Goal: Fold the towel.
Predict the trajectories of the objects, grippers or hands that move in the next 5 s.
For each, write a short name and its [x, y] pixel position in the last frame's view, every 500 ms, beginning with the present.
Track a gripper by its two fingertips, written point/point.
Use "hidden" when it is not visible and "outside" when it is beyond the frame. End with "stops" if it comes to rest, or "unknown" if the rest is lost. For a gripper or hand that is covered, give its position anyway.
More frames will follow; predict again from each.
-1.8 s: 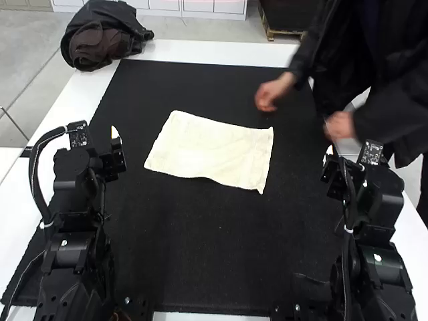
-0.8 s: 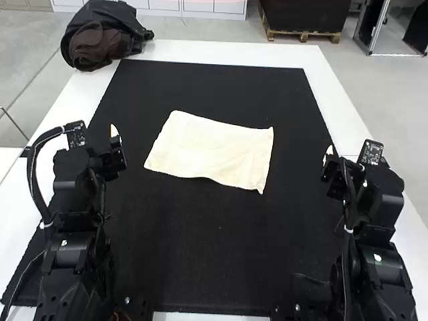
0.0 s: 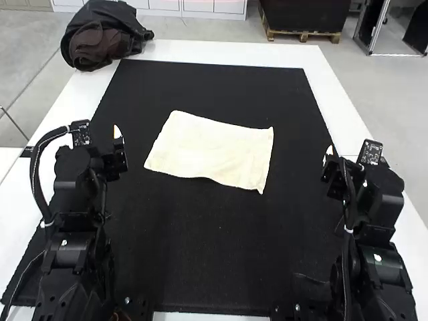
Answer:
robot's left gripper: [79, 138]/[115, 129] [79, 139]/[115, 130] [79, 139]/[115, 130] [79, 139]/[115, 130] [79, 139]/[115, 130] [68, 110]/[109, 106] [50, 42]/[98, 42] [96, 72]/[129, 78] [121, 124]/[148, 130] [137, 124]/[161, 129] [147, 120]/[169, 125]
robot's right gripper: [333, 147]/[368, 154] [333, 147]/[368, 154] [333, 147]/[368, 154] [333, 147]/[368, 154] [333, 147]/[368, 154] [342, 127]/[380, 130] [364, 54]/[410, 50] [313, 95]/[342, 94] [286, 144]/[311, 145] [274, 140]/[296, 143] [269, 139]/[289, 143]

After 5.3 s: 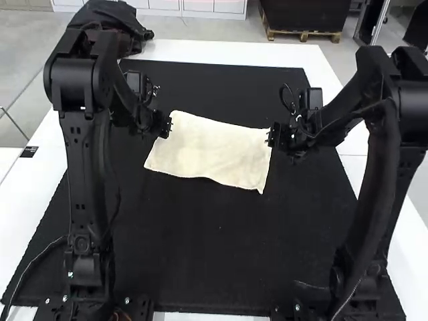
cream towel: [213, 150] [213, 150] [213, 150] [213, 150] [213, 150] [212, 150] [212, 150] [210, 148] [208, 147] [207, 146] [206, 140]
robot's left gripper: [150, 118]/[171, 124] [156, 116]/[177, 121] [158, 114]/[178, 119] [158, 120]/[178, 125] [170, 122]/[174, 123] [173, 122]/[173, 122] [173, 121]/[173, 121] [167, 115]/[167, 115] [164, 111]/[164, 111] [162, 114]/[162, 114] [161, 106]/[161, 106]
robot's right gripper: [267, 137]/[287, 141] [263, 138]/[283, 141] [261, 135]/[280, 138] [260, 134]/[279, 137] [264, 137]/[270, 138] [268, 137]/[268, 137] [273, 127]/[273, 127] [271, 126]/[271, 126] [270, 125]/[270, 125] [269, 131]/[269, 131] [271, 130]/[271, 130]

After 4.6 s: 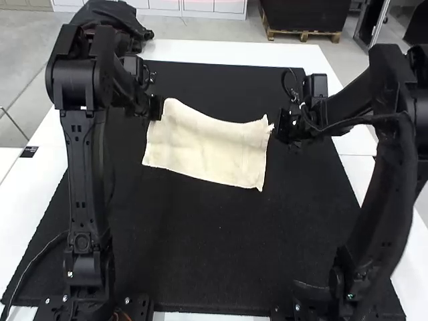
cream towel: [207, 146] [206, 139] [206, 138] [206, 143] [206, 147] [207, 153] [206, 157] [204, 162] [199, 163] [193, 163] [193, 163]
robot's left gripper: [162, 110]/[162, 110] [162, 102]/[162, 102] [163, 97]/[163, 97] [163, 98]/[163, 98] [159, 109]/[159, 109] [158, 130]/[158, 130] [155, 142]/[155, 142] [151, 147]/[153, 147] [126, 147]/[149, 145] [113, 138]/[137, 133] [116, 131]/[139, 124]
robot's right gripper: [269, 126]/[269, 126] [273, 129]/[273, 129] [276, 134]/[276, 134] [276, 137]/[276, 137] [273, 140]/[273, 140] [273, 150]/[273, 150] [272, 157]/[272, 157] [269, 171]/[272, 173] [261, 171]/[277, 179] [260, 169]/[276, 178] [250, 159]/[266, 167]

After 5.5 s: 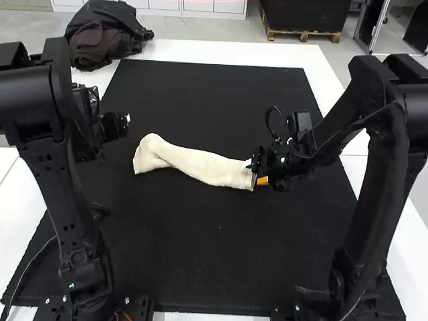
cream towel: [193, 163] [195, 164] [207, 160] [203, 158] [193, 158] [188, 157] [184, 157] [180, 156] stops
robot's left gripper: [103, 125]/[127, 115] [92, 120]/[116, 108] [93, 124]/[117, 112] [106, 122]/[130, 112] [104, 121]/[128, 112] [85, 134]/[111, 123] [80, 142]/[106, 131] [80, 143]/[106, 133] [79, 144]/[106, 134] [78, 140]/[106, 130] [79, 140]/[106, 131]
robot's right gripper: [243, 167]/[259, 175] [246, 173]/[250, 175] [261, 161]/[261, 161] [253, 145]/[253, 145] [219, 137]/[219, 137] [191, 146]/[191, 146] [174, 143]/[174, 143] [167, 140]/[167, 140] [156, 136]/[167, 139] [166, 138]/[168, 138] [167, 135]/[167, 135]

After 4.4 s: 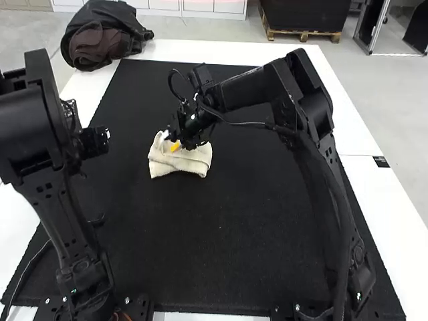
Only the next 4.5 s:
robot's left gripper: [78, 140]/[106, 130] [79, 140]/[106, 131] [79, 142]/[107, 133] [79, 142]/[107, 132] [81, 132]/[109, 123] [95, 112]/[122, 103] [95, 68]/[126, 62] [77, 10]/[119, 6] [47, 15]/[98, 13] [70, 55]/[116, 59]
robot's right gripper: [160, 142]/[170, 144] [167, 133]/[167, 133] [165, 138]/[165, 138] [166, 156]/[166, 156] [167, 145]/[167, 145] [169, 92]/[169, 92] outside outside outside [359, 51]/[405, 54]

